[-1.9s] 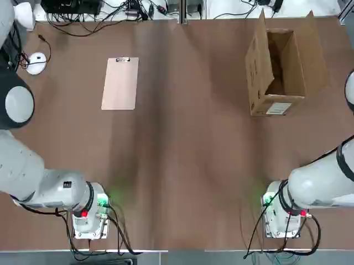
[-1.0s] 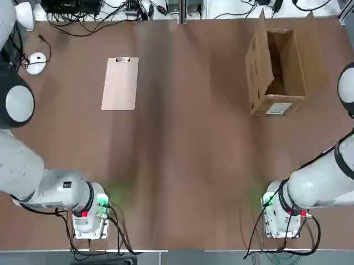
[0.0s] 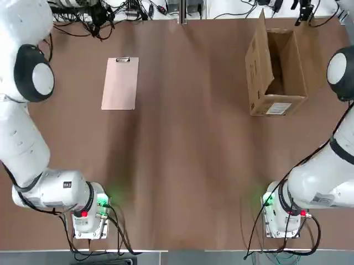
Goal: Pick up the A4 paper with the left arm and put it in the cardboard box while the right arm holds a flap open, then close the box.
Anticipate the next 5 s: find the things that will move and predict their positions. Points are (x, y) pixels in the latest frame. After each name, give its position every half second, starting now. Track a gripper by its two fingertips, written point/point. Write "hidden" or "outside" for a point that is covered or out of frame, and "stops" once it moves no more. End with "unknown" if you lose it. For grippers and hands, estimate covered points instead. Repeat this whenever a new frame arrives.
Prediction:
pink A4 clipboard: (120, 83) (120, 83) (120, 83) (120, 83) (120, 83) (120, 82) (121, 82) (121, 82) (121, 81) (118, 80) (113, 77)
brown cardboard box: (283, 71) (283, 71) (283, 71) (283, 71) (283, 71) (283, 71) (283, 70) (284, 70) (280, 71) (264, 71) (239, 70)
left gripper: (100, 38)/(109, 24) (113, 56)/(120, 42) (118, 63)/(122, 49) (119, 65)/(123, 52) (120, 65)/(123, 56) (120, 63)/(122, 58) (119, 65)/(122, 59) (118, 66)/(121, 60) (119, 64)/(122, 59) stops
right gripper: (296, 25)/(292, 9) (293, 37)/(289, 22) (292, 38)/(288, 23) (291, 40)/(287, 25) (289, 41)/(286, 28) (288, 40)/(286, 29) (289, 38)/(288, 31) (289, 37)/(289, 33) (284, 36)/(284, 33) (268, 35)/(268, 32) (246, 34)/(246, 31)

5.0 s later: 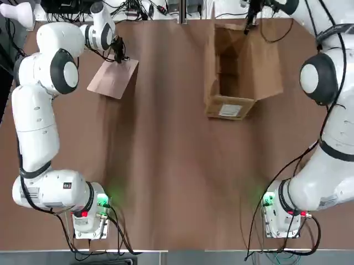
pink A4 clipboard: (113, 77) (106, 64) (94, 47) (99, 38) (117, 32) (135, 26) (142, 26) (150, 26) (163, 37) (177, 51) (182, 57)
brown cardboard box: (239, 70) (203, 74) (191, 78) (185, 79) (184, 80) (182, 81) stops
left gripper: (119, 63)/(122, 59) (114, 50)/(117, 46) (104, 32)/(106, 28) (110, 21)/(112, 17) (126, 14)/(129, 9) (143, 7)/(146, 2) (150, 6)/(152, 1) (156, 5)/(159, 1) (169, 14)/(172, 9) (183, 25)/(186, 20) (187, 33)/(190, 27)
right gripper: (246, 34)/(246, 31) (216, 40)/(216, 36) (205, 46)/(205, 42) (200, 48)/(200, 45) (199, 49)/(199, 45) (197, 49)/(197, 45) (204, 34)/(204, 28) (211, 20)/(211, 11) outside outside outside

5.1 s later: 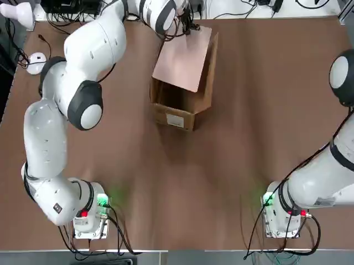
pink A4 clipboard: (182, 58) (185, 60) (183, 63) (182, 65) (181, 65) (180, 66) (180, 70) (180, 73) (178, 76) (178, 78) (177, 79)
left gripper: (187, 34)/(190, 29) (188, 37)/(190, 31) (187, 41)/(189, 35) (185, 44)/(188, 38) (184, 43)/(186, 37) (184, 43)/(186, 37) (184, 47)/(186, 42) (184, 51)/(186, 45) (182, 54)/(184, 48) (181, 56)/(183, 50) (180, 58)/(183, 52)

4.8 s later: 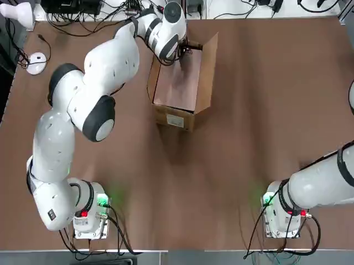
left gripper: (181, 57)/(183, 51) (180, 58)/(182, 52) (179, 59)/(182, 52) (178, 57)/(181, 49) (176, 56)/(180, 46) (171, 53)/(175, 44) (164, 50)/(168, 42) (156, 46)/(160, 40) (166, 52)/(170, 47) (170, 55)/(174, 51) (170, 55)/(174, 51)
right gripper: (318, 7)/(299, 4) (309, 16)/(290, 12) (302, 22)/(284, 18) (292, 31)/(276, 24) (283, 39)/(268, 30) (266, 46)/(256, 35) (244, 52)/(240, 39) (223, 57)/(225, 43) (215, 58)/(217, 46) (204, 62)/(206, 50) (192, 67)/(195, 55)

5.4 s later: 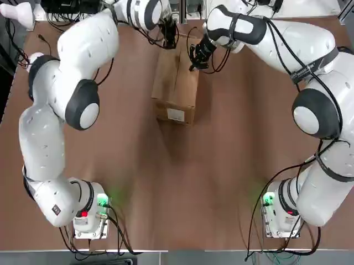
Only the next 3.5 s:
left gripper: (171, 49)/(174, 45) (155, 29)/(161, 21) (137, 24)/(145, 19) outside outside outside outside outside
right gripper: (190, 70)/(192, 59) (189, 71)/(190, 60) (189, 72)/(190, 61) (189, 71)/(191, 61) (196, 65)/(193, 55) (224, 44)/(214, 36) (261, 20)/(249, 12) outside

